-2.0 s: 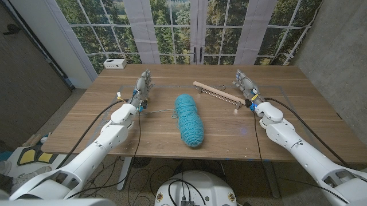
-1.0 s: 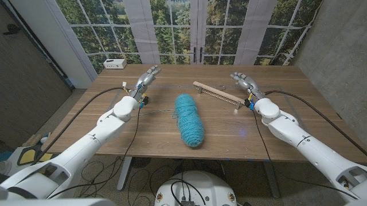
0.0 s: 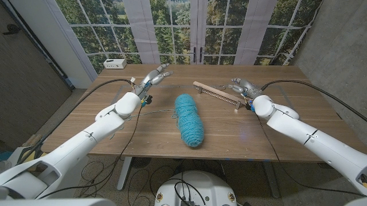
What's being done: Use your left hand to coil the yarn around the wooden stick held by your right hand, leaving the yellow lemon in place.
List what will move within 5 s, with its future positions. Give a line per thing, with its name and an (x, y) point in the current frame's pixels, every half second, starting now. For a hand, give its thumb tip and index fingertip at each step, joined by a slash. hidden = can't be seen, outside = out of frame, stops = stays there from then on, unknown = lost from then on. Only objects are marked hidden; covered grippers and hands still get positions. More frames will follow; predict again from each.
wooden hanger with metal clips: (219, 94) (219, 94) (219, 94) (219, 94) (219, 94) (219, 94) (219, 94) (219, 93) (222, 91) (223, 90) (222, 82)
left robot hand: (173, 73)/(169, 64) (175, 74)/(171, 65) (175, 74)/(172, 65) (176, 74)/(173, 65) (176, 74)/(173, 65) (177, 74)/(174, 65) (177, 74)/(173, 65) (177, 73)/(173, 65) (176, 73)/(173, 65) (178, 72)/(175, 64) (182, 78)/(182, 65)
right robot hand: (228, 86)/(231, 80) (226, 89)/(231, 83) (227, 92)/(231, 85) (227, 94)/(232, 86) (230, 97)/(235, 88) (231, 99)/(236, 91) (232, 100)/(236, 91) (232, 101)/(236, 91) (233, 100)/(237, 89) (233, 99)/(237, 89) (234, 96)/(239, 85)

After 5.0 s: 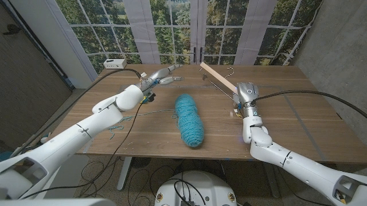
left robot hand: (182, 78)/(182, 65) (179, 85)/(182, 70) (176, 92)/(183, 74) (173, 96)/(182, 76) (174, 100)/(188, 82) (176, 103)/(194, 89) (177, 108)/(197, 96) (177, 111)/(197, 102) (176, 114)/(196, 106) (175, 118)/(197, 108) (174, 119)/(197, 106)

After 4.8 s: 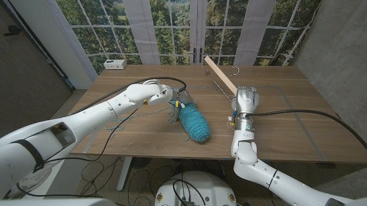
turquoise yarn skein: (192, 117) (194, 118) (197, 109) (200, 101) (202, 92) (207, 80) (214, 66) (217, 54) (218, 42) (216, 28) (211, 21)
wooden hanger with metal clips: (222, 79) (223, 79) (224, 79) (224, 78) (225, 78) (222, 76) (218, 76) (210, 78) (202, 81) (194, 83) (185, 84)
left robot hand: (174, 118)/(196, 106) (174, 119)/(198, 106) (176, 110)/(198, 94) (177, 101)/(198, 82) (178, 92)/(198, 70) (181, 82)/(201, 57) (186, 70)/(206, 41) (188, 59)/(209, 29) (189, 47)/(210, 16) (187, 36)/(208, 4) (184, 30)/(203, 0)
right robot hand: (234, 97)/(239, 88) (235, 97)/(240, 88) (235, 97)/(240, 87) (236, 96)/(241, 87) (236, 96)/(242, 86) (235, 96)/(243, 86) (233, 96)/(240, 87) (228, 97)/(232, 87) (222, 97)/(224, 87) (217, 99)/(218, 88) (209, 99)/(210, 88)

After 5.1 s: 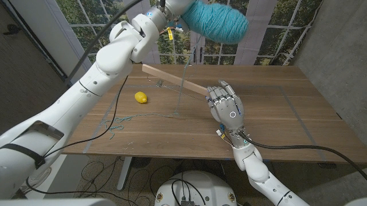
turquoise yarn skein: (210, 20) (201, 15) (202, 6) (210, 1) (206, 0) (198, 3) (188, 6) (175, 14) (161, 24) (152, 37) (152, 51)
wooden hanger with metal clips: (183, 85) (185, 82) (187, 83) (193, 85) (196, 84) (193, 82) (189, 79) (196, 72) (208, 64) (227, 55) (238, 51)
left robot hand: (183, 29)/(201, 0) (178, 25)/(193, 0) (177, 18)/(192, 0) (179, 8)/(197, 0) (174, 4)/(193, 0) (172, 11)/(184, 0) (171, 19)/(173, 0) (161, 29)/(161, 4) (149, 39)/(149, 11) (143, 52)/(143, 26) (145, 66)/(142, 41)
right robot hand: (208, 98)/(209, 88) (209, 97)/(211, 87) (210, 98)/(212, 88) (216, 100)/(218, 90) (218, 100)/(220, 90) (214, 99)/(218, 89) (210, 98)/(214, 87) (215, 95)/(220, 85) (224, 91)/(231, 82) (238, 84)/(246, 77) (246, 80)/(254, 74)

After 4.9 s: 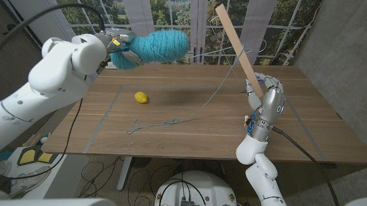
turquoise yarn skein: (150, 49) (159, 58) (177, 58) (193, 53) (203, 40) (203, 24) (194, 10) (181, 2) (170, 3) (164, 10) (162, 17)
wooden hanger with metal clips: (238, 51) (237, 51) (230, 58) (221, 65) (209, 73) (199, 78) (192, 84) (181, 89) (173, 90) (183, 77) (206, 64)
left robot hand: (143, 63)/(140, 38) (153, 76)/(149, 50) (167, 78)/(164, 50) (181, 77)/(179, 46) (189, 67)/(187, 33) (190, 52)/(185, 17) (184, 35)/(177, 2) (175, 23)/(166, 0) (166, 23)/(157, 0) (159, 31)/(151, 0) (157, 39)/(150, 7)
right robot hand: (247, 80)/(255, 74) (246, 78)/(254, 72) (240, 80)/(247, 74) (232, 83)/(239, 77) (223, 89)/(228, 81) (217, 93)/(221, 85) (212, 96)/(215, 87) (205, 99)/(206, 90) (198, 100)/(200, 90) (208, 93)/(212, 84) (223, 86)/(230, 78)

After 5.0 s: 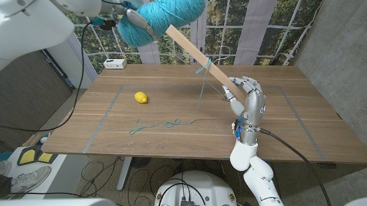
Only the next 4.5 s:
turquoise yarn skein: (162, 17) (160, 24) (163, 37) (169, 53) (188, 72) (201, 77) (207, 64) (202, 43) (187, 22) (174, 12)
wooden hanger with metal clips: (206, 64) (225, 55) (239, 48) (249, 41) (245, 40) (222, 55) (206, 70) (194, 81) (188, 88) (184, 93)
left robot hand: (157, 39)/(150, 7) (155, 46)/(149, 15) (157, 58)/(152, 28) (161, 73)/(158, 44) (174, 92)/(177, 61) (183, 99)/(187, 66) (188, 91)/(191, 56) (185, 71)/(185, 35) (176, 48)/(171, 13) (165, 36)/(158, 3)
right robot hand: (223, 86)/(230, 78) (237, 83)/(245, 76) (247, 78)/(256, 73) (255, 73)/(263, 68) (253, 71)/(261, 66) (240, 82)/(247, 72) (221, 87)/(228, 79) (214, 93)/(217, 85) (210, 99)/(212, 91) (207, 103)/(207, 95)

